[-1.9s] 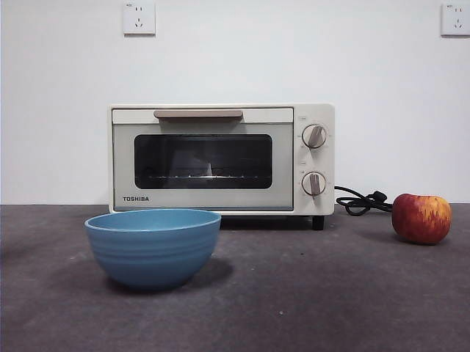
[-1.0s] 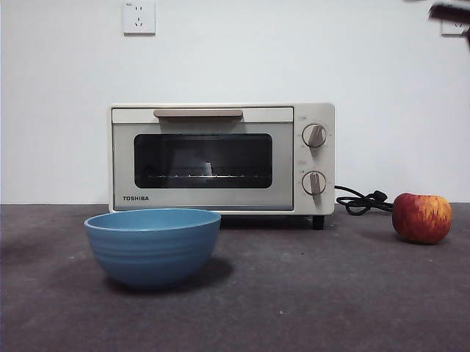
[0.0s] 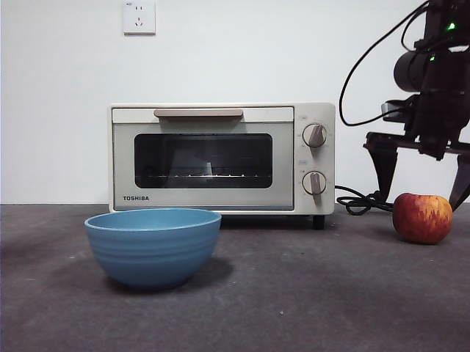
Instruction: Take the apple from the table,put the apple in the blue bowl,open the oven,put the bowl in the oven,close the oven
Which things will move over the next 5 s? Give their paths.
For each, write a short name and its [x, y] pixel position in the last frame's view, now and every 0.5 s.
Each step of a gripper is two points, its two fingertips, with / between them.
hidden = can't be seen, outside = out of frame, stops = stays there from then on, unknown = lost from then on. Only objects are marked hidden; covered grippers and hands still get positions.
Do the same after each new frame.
red-yellow apple: [422, 219] [422, 219] [410, 171] [227, 144] [166, 140] [155, 205] [144, 233] [145, 240] stops
left gripper: outside outside outside outside outside outside outside [0, 103]/[1, 99] [69, 94]/[72, 91] [153, 88]/[156, 85] [177, 105]/[180, 102]
right gripper: [384, 202]/[450, 212] [392, 220]/[449, 222] [377, 175]/[440, 174] [190, 137]/[261, 149] [126, 138]/[201, 150] [114, 209]/[193, 211] [98, 220]/[189, 222] [143, 153]/[197, 164] [313, 105]/[325, 108] outside outside

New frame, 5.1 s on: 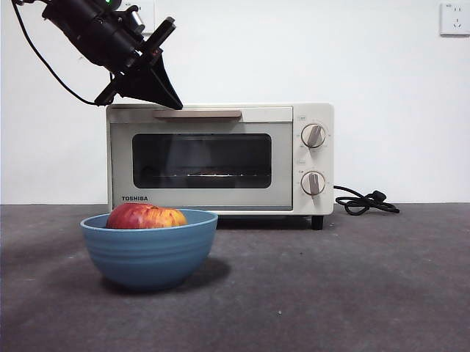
red-yellow apple: [147, 241] [147, 241] [147, 241] [147, 241] [147, 241] [147, 241] [147, 241] [147, 241] [147, 241] [149, 241] [150, 203]
blue bowl: [150, 249] [150, 249] [150, 249] [150, 249] [150, 249] [150, 249] [150, 249] [150, 249] [150, 249] [153, 249] [156, 212]
oven door with glass window: [203, 159] [198, 161] [196, 165] [193, 173] [189, 207] [188, 218] stops
left gripper: [179, 109]/[182, 106] [176, 121]/[180, 118] [169, 132]/[173, 130] [160, 152]/[164, 149] [151, 182]/[155, 180] [157, 165]/[162, 162] [102, 40]/[107, 36] outside outside outside outside
right gripper: outside outside outside outside outside outside outside [270, 132]/[275, 132] [213, 195]/[252, 205] [210, 229]/[226, 233] [212, 204]/[218, 205]

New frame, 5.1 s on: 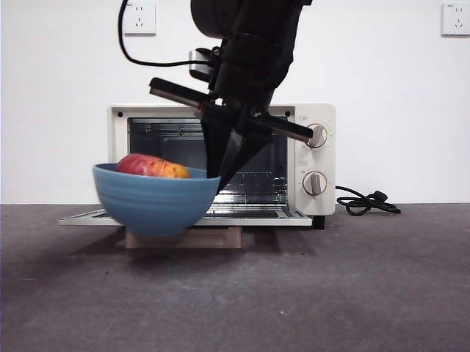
red-yellow apple: [151, 190] [209, 120] [227, 148] [233, 148] [234, 150] [232, 154] stops
blue bowl: [156, 199] [210, 128] [224, 155] [231, 154] [232, 156] [230, 161] stops
right gripper: [211, 192]/[217, 194] [250, 127]/[254, 129] [261, 152]/[265, 154] [266, 152]/[270, 154] [266, 155]/[269, 156] [261, 157]/[274, 160] [257, 153]/[283, 159] [264, 120]/[294, 125] [275, 78]/[305, 81] outside outside

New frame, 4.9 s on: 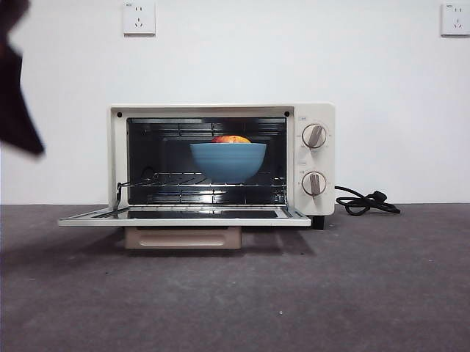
red-yellow apple: [231, 155] [231, 155] [231, 155] [231, 155] [231, 152] [233, 144] hidden hidden hidden hidden hidden
blue bowl: [228, 162] [228, 162] [228, 162] [228, 162] [229, 158] [231, 151] [232, 155] stops
oven door with glass window: [188, 219] [188, 219] [188, 219] [188, 218] [188, 208] [195, 169] [202, 160] stops
left gripper: [38, 156]/[43, 151] [51, 235]/[57, 229] [53, 247]/[57, 242] [66, 245]/[70, 242] [75, 225]/[78, 222] [107, 153]/[109, 151] [129, 70]/[130, 68] [54, 22]/[57, 19] outside outside outside

